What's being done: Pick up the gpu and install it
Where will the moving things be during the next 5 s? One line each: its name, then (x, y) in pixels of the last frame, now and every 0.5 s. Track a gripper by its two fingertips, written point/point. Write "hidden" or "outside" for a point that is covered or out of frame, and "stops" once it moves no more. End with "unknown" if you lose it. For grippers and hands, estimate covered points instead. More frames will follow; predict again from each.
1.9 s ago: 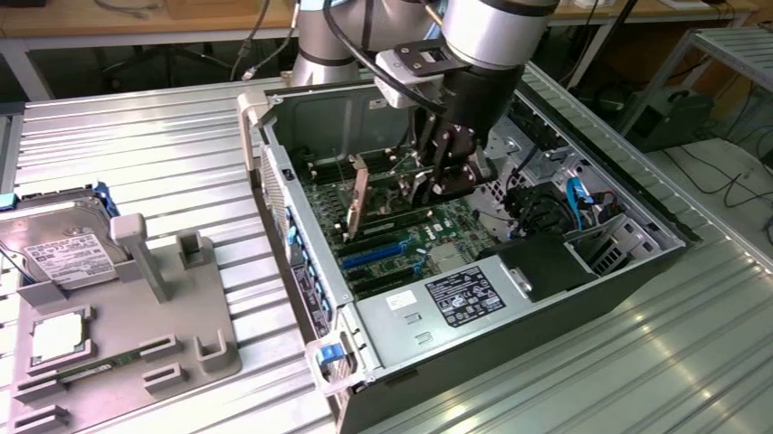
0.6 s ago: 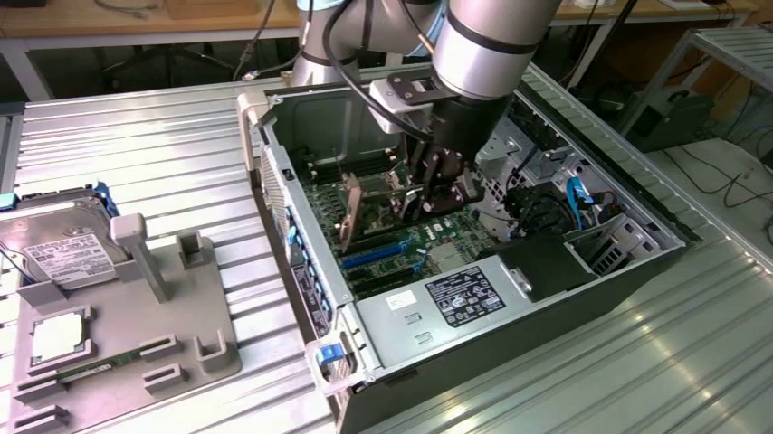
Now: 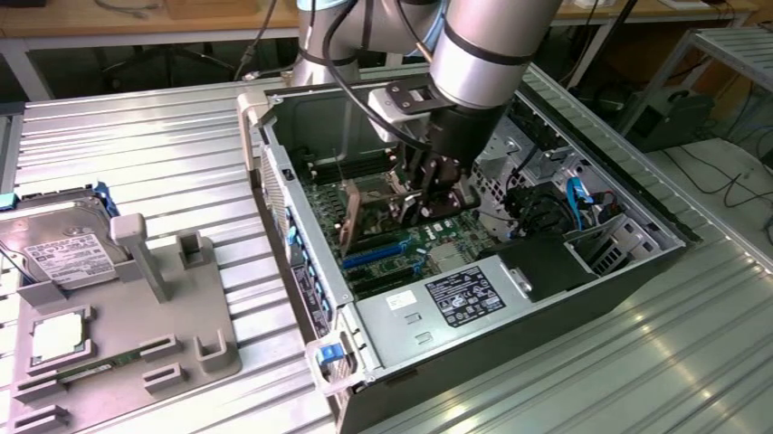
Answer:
green graphics card with metal bracket: (382, 215) (381, 220) (379, 221) (377, 221) (375, 221) (373, 223) (369, 225) (365, 227) (361, 229) (358, 233) (356, 235)
gripper: (412, 208)/(419, 219) (410, 213)/(417, 224) (409, 215)/(415, 227) (404, 212)/(411, 223) (403, 213)/(409, 225) (402, 215)/(409, 226) (398, 217)/(404, 227) (393, 218)/(399, 229) (391, 219)/(397, 230) (388, 222)/(394, 233) (386, 224)/(392, 235)

